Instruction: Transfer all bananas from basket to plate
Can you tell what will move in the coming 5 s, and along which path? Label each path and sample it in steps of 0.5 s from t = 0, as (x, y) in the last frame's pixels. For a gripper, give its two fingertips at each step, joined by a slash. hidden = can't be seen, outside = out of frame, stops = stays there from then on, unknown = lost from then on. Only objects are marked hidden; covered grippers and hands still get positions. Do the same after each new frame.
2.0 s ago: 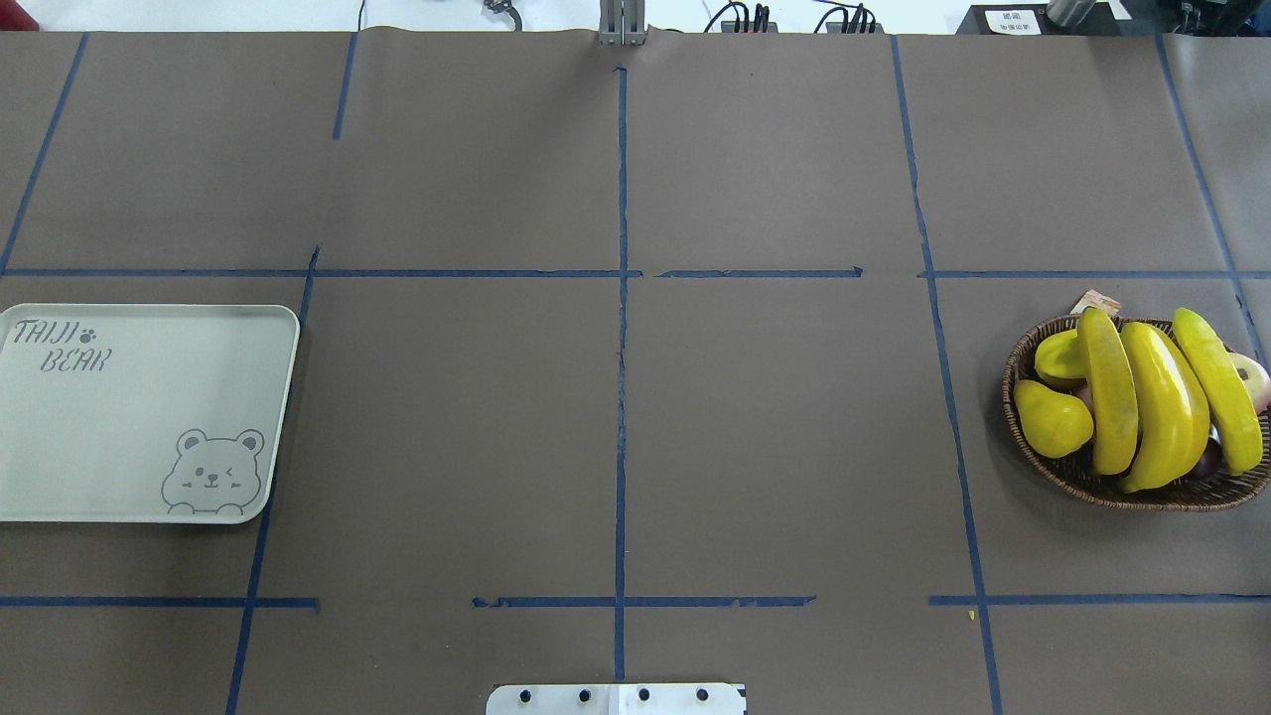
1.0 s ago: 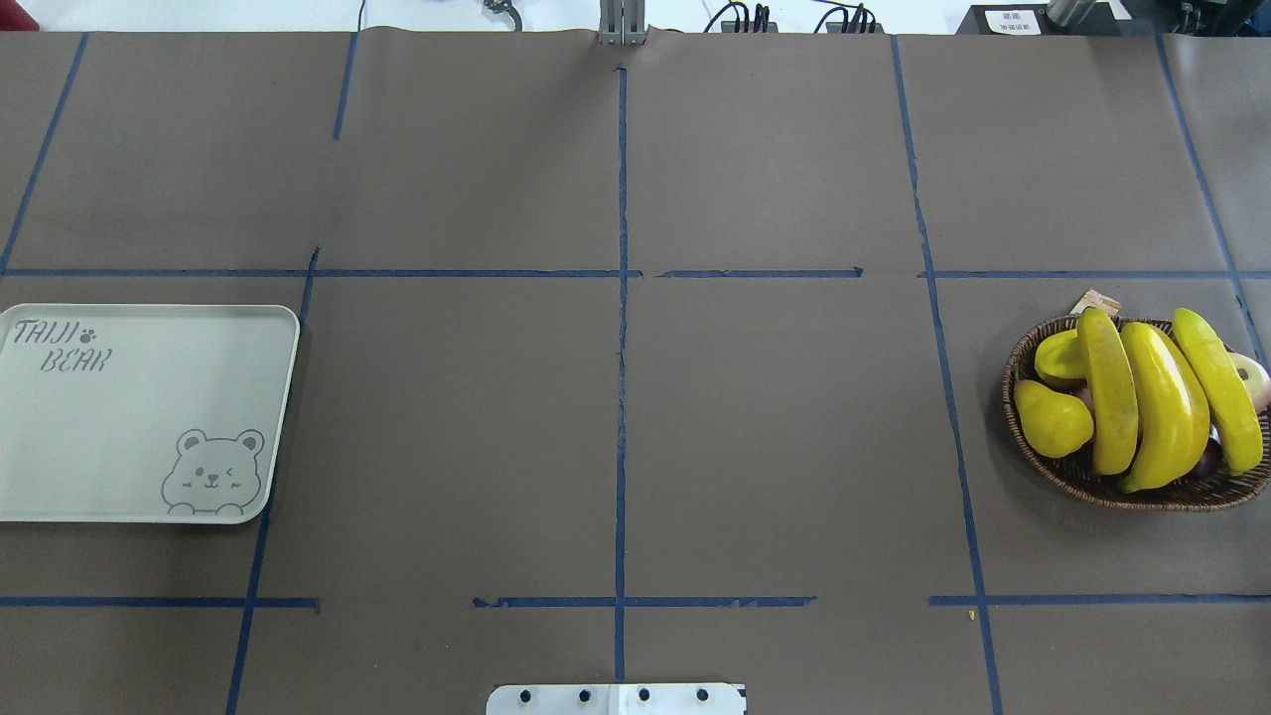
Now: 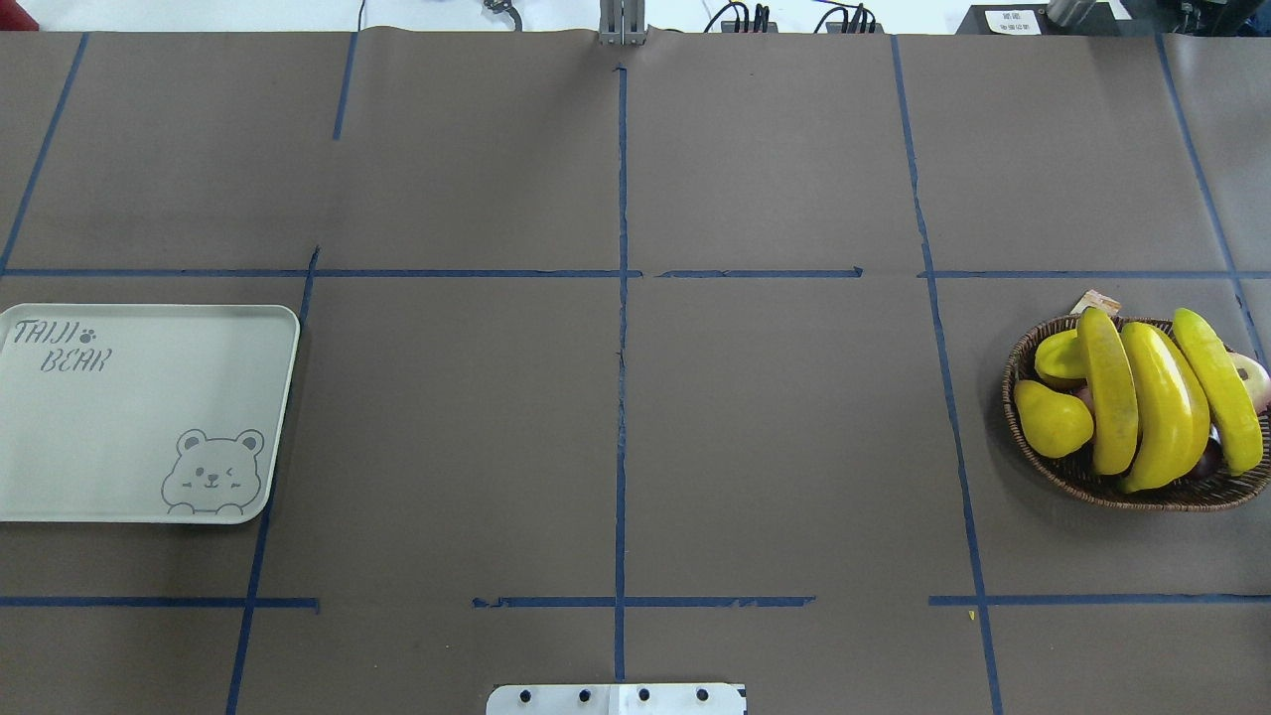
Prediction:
slim yellow banana: (1219, 387) (1219, 387) (1219, 387) (1219, 387) (1219, 387) (1219, 387) (1219, 387) (1219, 387) (1219, 386) (1226, 378) (1243, 362)
robot's right gripper: outside outside outside outside outside (1254, 413)/outside (1230, 423)/outside (1218, 425)/outside (1219, 431)/outside (1219, 432)/outside (1228, 429)/(1256, 423)

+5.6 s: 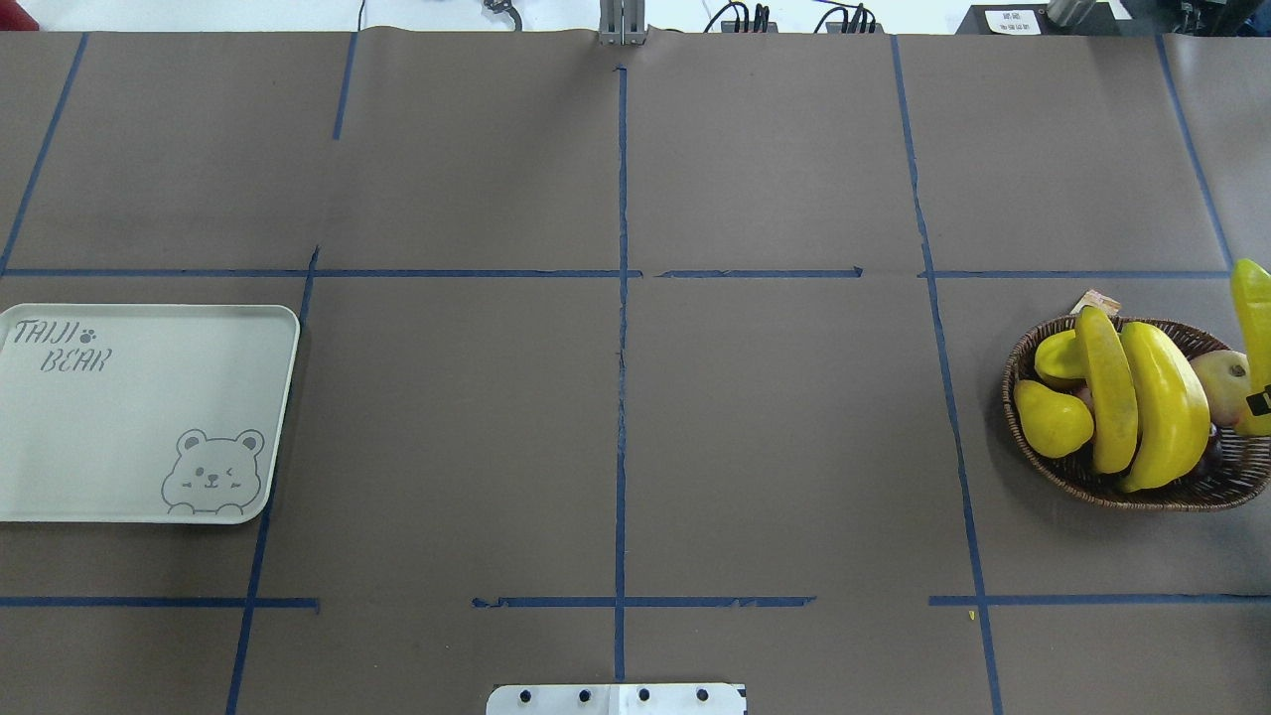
slim yellow banana: (1261, 344) hidden (1267, 207) (1110, 164) (933, 176) (814, 221) (722, 277) (660, 306) (641, 314) (635, 325) (632, 332)
robot's left gripper: outside outside outside outside outside (189, 206)/(238, 183) (362, 198)/(403, 136) (503, 241)/(534, 158) (576, 294)/(610, 206) (605, 299)/(640, 211) (615, 316)/(652, 229)
robot's right gripper: (1252, 407)/outside outside outside (1071, 224)/(1101, 222) (893, 235)/(926, 238) (768, 286)/(800, 292) (688, 350)/(718, 354) (620, 384)/(651, 384) (607, 392)/(639, 392) (599, 407)/(631, 406) (593, 420)/(625, 419)

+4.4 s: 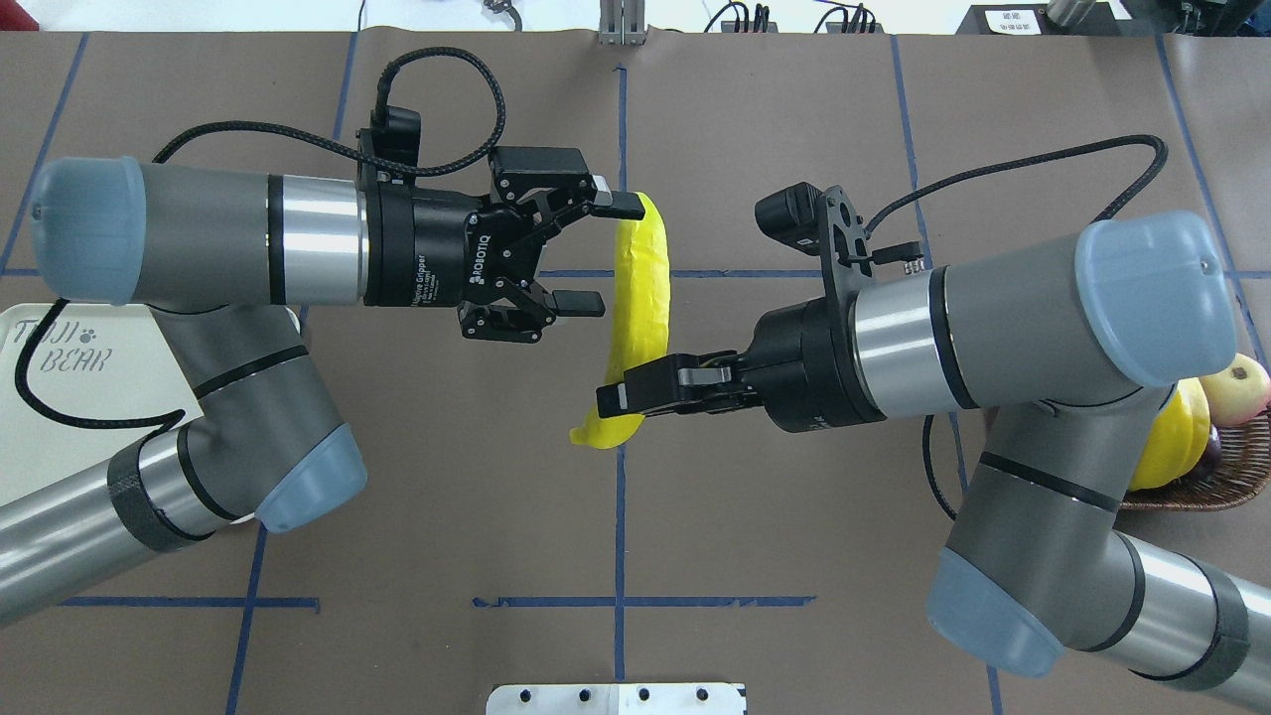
slim yellow banana: (635, 324) (632, 331) (629, 338) (634, 348) (633, 350) (578, 322) (431, 330) (269, 344) (129, 348) (72, 367) (44, 381)
robot's left gripper: (603, 299)/(639, 210) (614, 314)/(651, 227) (622, 316)/(656, 240) (635, 304)/(654, 262) (634, 300)/(649, 269) (590, 287)/(605, 262) (444, 238)/(463, 219) (267, 302)/(292, 290) (136, 305)/(164, 293) (68, 320)/(97, 309) (43, 340)/(73, 330)
robot's right gripper: (601, 404)/(633, 403) (593, 420)/(626, 419) (592, 419)/(625, 418) (586, 417)/(622, 418) (569, 399)/(646, 415) (596, 352)/(671, 373) (728, 246)/(794, 276) (835, 243)/(898, 261) (845, 248)/(908, 266) stops

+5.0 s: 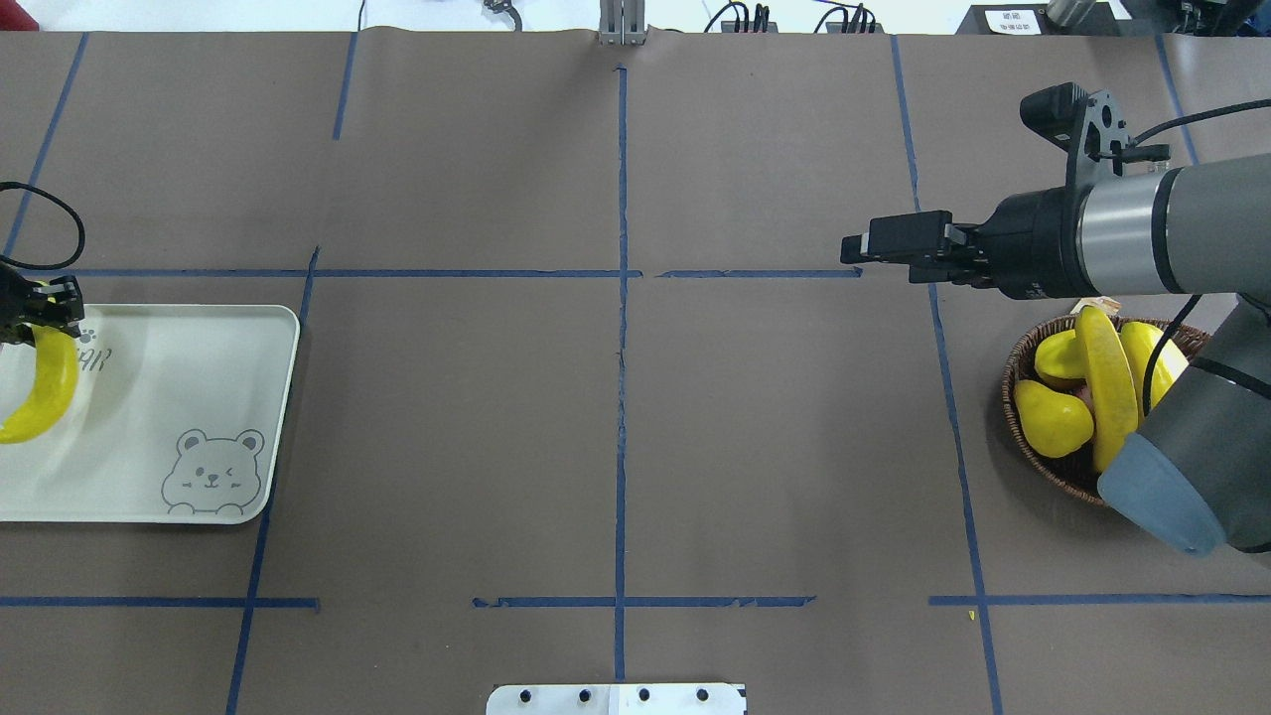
robot's left gripper: (43, 340)/(73, 330) (22, 356)/(55, 346) outside/(75, 328) (1, 304)/(79, 276) (32, 293)/(103, 266) (67, 302)/(132, 275) (87, 294)/(148, 261) stops
robot's right gripper: (843, 252)/(906, 270) (840, 253)/(902, 271) (842, 254)/(905, 272) (922, 241)/(985, 262) (1000, 269)/(1074, 281) (1078, 327)/(1158, 329) (1124, 376)/(1203, 370) (1134, 391)/(1207, 386) (1141, 409)/(1204, 406) (1142, 416)/(1202, 413) (1147, 418)/(1192, 416)

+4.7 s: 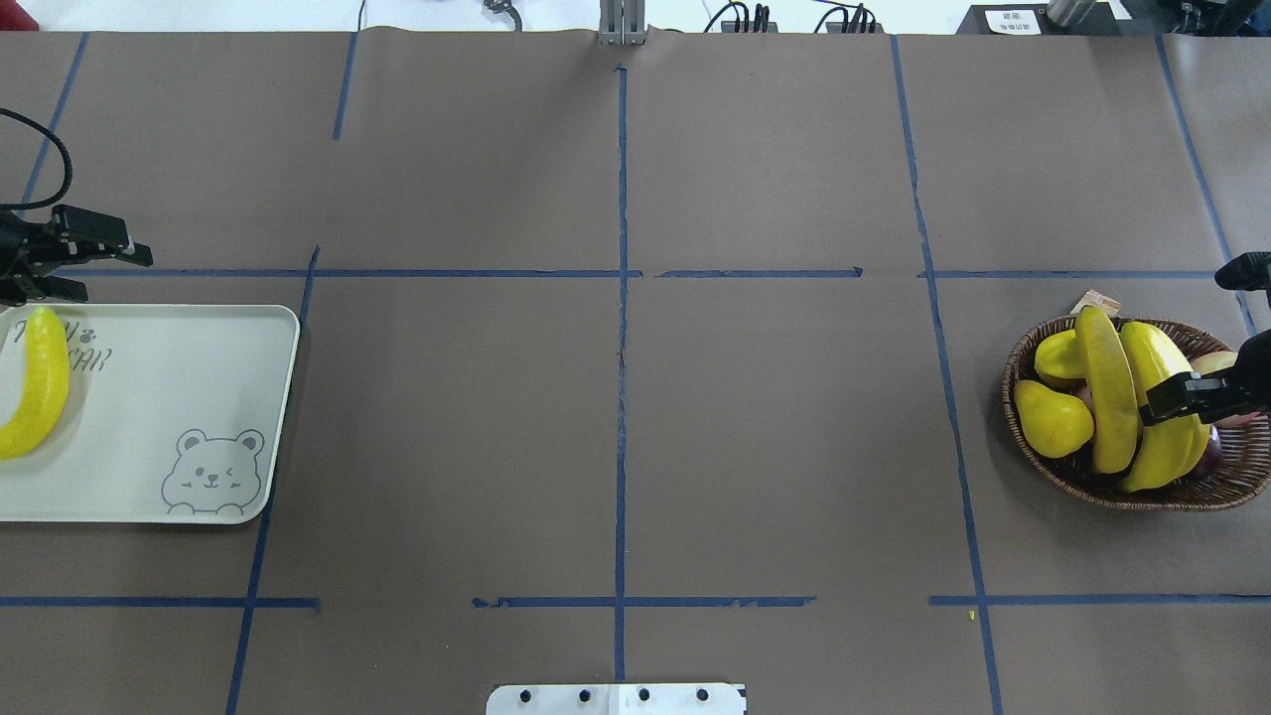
thick yellow banana: (1160, 405) (1160, 405) (1172, 384) (1186, 360) (1199, 336) (1043, 287) (868, 274) (687, 317) (623, 341) (578, 361) (557, 370)
robot's left gripper: (87, 292)/(148, 259) (87, 292)/(148, 260) (87, 292)/(147, 259) (88, 291)/(149, 258) (91, 290)/(151, 257) (109, 277)/(168, 245) (215, 233)/(271, 204) (311, 237)/(353, 188) (387, 234)/(422, 167) (461, 294)/(498, 223) (524, 331)/(563, 262)
robot's right gripper: (1144, 417)/(1199, 414) (1150, 418)/(1187, 416) (1152, 419)/(1184, 417) (1192, 409)/(1224, 407) (1203, 347)/(1233, 349) (1060, 268)/(1084, 270) (861, 276)/(890, 280) (684, 329)/(717, 334) (591, 368)/(625, 374) (563, 383)/(598, 389) (550, 387)/(586, 393)

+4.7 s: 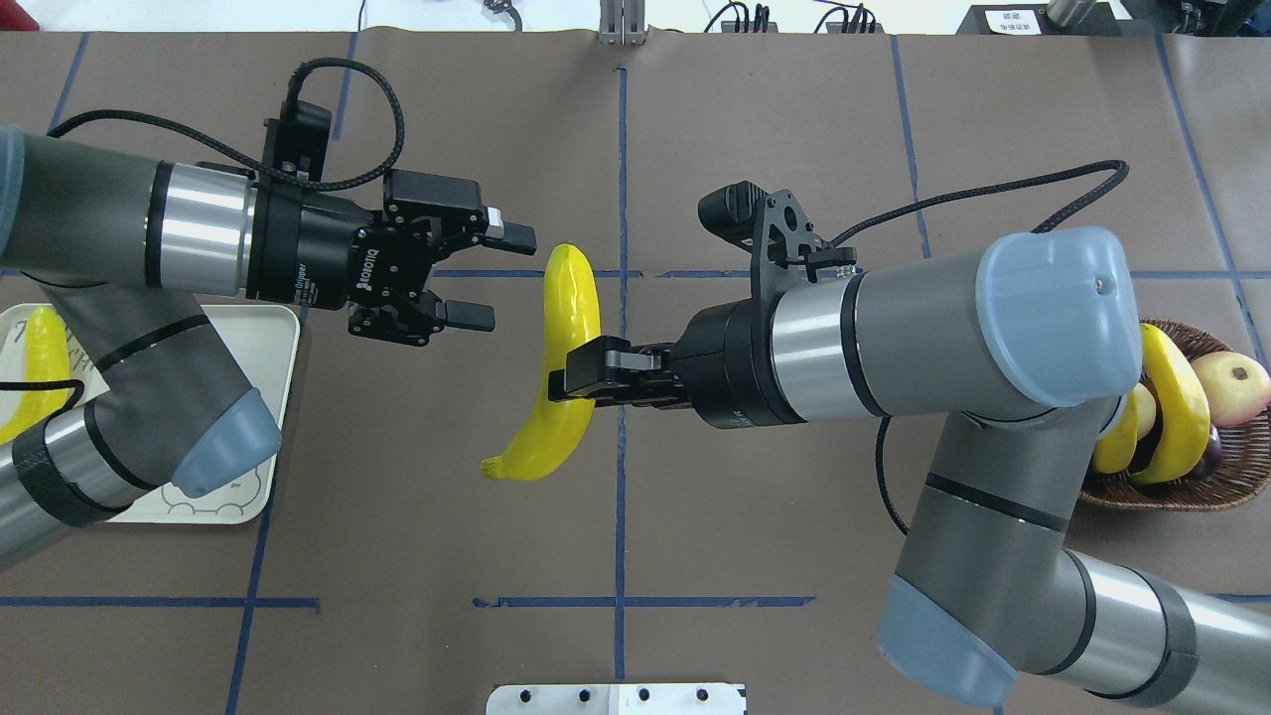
thick yellow banana: (558, 369) (555, 371) (553, 373) (554, 375) (556, 377) (499, 340) (322, 318) (151, 366) (62, 371) (46, 377) (75, 382)
robot's left gripper: (493, 313)/(531, 243) (541, 342)/(581, 273) (566, 357)/(604, 295) (581, 345)/(602, 311) (578, 344)/(598, 312) (530, 305)/(550, 276) (323, 288)/(343, 263) (164, 343)/(187, 325) (85, 344)/(111, 333) (61, 351)/(88, 341) (40, 354)/(89, 336)
robot's right gripper: (554, 386)/(590, 392) (548, 389)/(584, 394) (547, 389)/(583, 395) (547, 390)/(583, 396) (532, 385)/(615, 398) (545, 365)/(630, 381) (616, 327)/(695, 348) (654, 316)/(729, 338) (666, 316)/(739, 339) stops

